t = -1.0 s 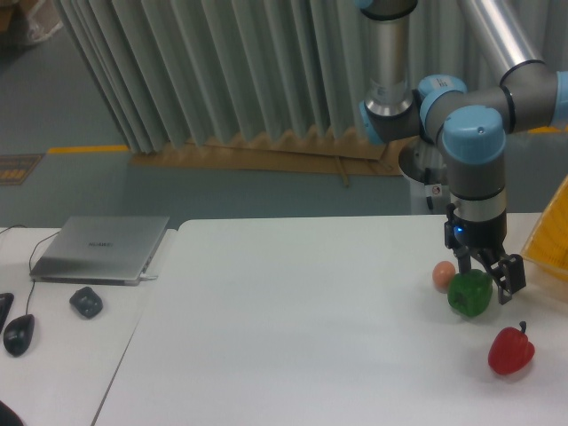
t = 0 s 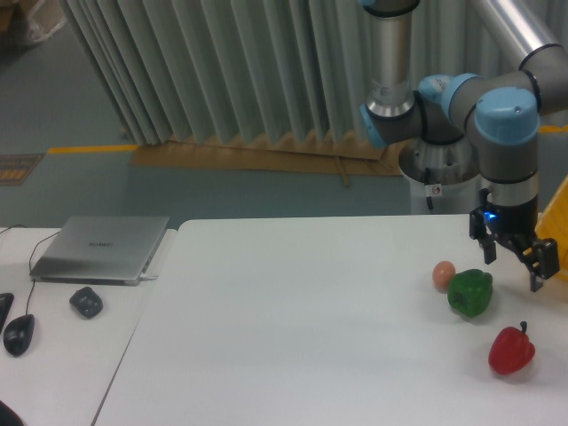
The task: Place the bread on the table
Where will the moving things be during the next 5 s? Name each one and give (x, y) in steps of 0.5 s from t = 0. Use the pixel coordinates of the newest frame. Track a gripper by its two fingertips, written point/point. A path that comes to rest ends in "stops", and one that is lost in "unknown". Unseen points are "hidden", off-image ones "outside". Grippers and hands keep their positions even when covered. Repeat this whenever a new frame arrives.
gripper: (538, 282)/(497, 259) (548, 274)/(507, 251) (565, 256)/(536, 227) outside outside outside outside outside outside outside outside

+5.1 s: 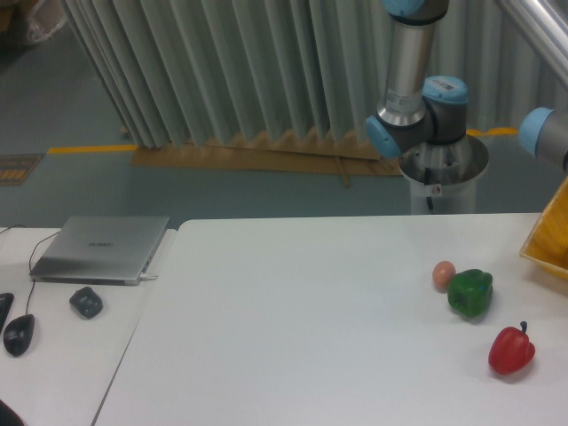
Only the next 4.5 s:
piece of bread: hidden hidden hidden hidden hidden hidden (543, 225) (492, 240) (438, 266) (393, 285)
gripper: outside outside outside outside outside outside (561, 218)/(561, 218) (517, 233)/(517, 233) (449, 260)/(449, 260) (403, 275)/(403, 275)

